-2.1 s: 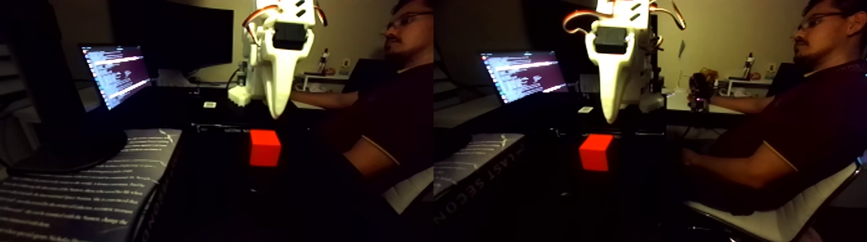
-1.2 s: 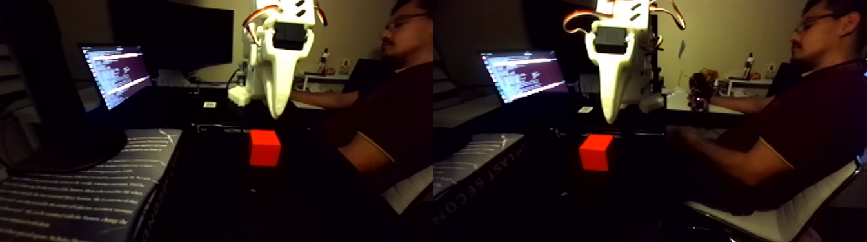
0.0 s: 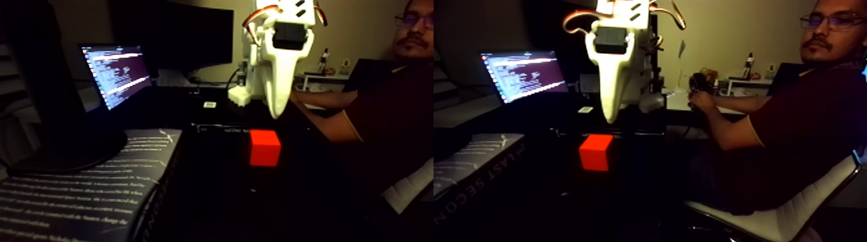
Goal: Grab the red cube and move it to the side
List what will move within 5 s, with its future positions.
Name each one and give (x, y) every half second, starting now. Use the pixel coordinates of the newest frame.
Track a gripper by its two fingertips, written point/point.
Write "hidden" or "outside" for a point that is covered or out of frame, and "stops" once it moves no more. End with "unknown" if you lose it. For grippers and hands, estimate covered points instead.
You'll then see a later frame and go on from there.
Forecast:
white robot gripper: (274, 115)/(276, 118) (272, 110)/(275, 112) (270, 105)/(274, 107) (269, 106)/(274, 108) (268, 109)/(274, 110) (264, 115)/(270, 116) (260, 117)/(265, 118) (258, 120)/(264, 121) (256, 118)/(269, 122) (256, 110)/(285, 118) (255, 103)/(303, 111)

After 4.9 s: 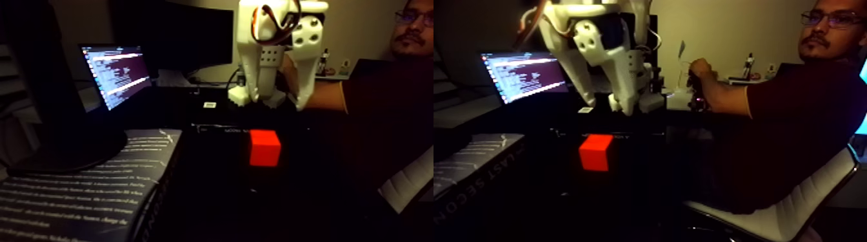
red cube: (266, 147) (266, 147) (266, 147) (266, 147) (266, 147) (266, 147) (261, 149) (262, 122) (269, 76) (266, 37) (199, 78)
white robot gripper: (255, 101)/(299, 110) (253, 108)/(308, 118) (249, 117)/(303, 128) (245, 129)/(299, 139) (243, 139)/(295, 150) (245, 143)/(296, 156) (245, 145)/(285, 155) (247, 117)/(282, 126) (250, 72)/(289, 82) (245, 34)/(288, 45) (192, 83)/(205, 92)

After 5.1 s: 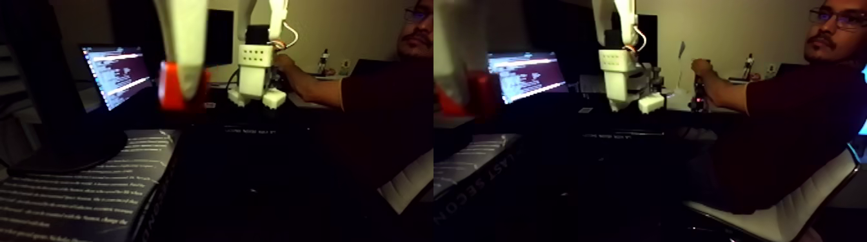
red cube: (184, 88) (144, 115) (129, 127) (126, 133) (124, 139) stops
white robot gripper: (182, 95)/(187, 103) (145, 121)/(143, 129) (135, 130)/(123, 139) (145, 129)/(135, 136) (158, 126)/(152, 130) (186, 110)/(185, 111) (256, 66)/(262, 64) (271, 114)/(273, 117) stops

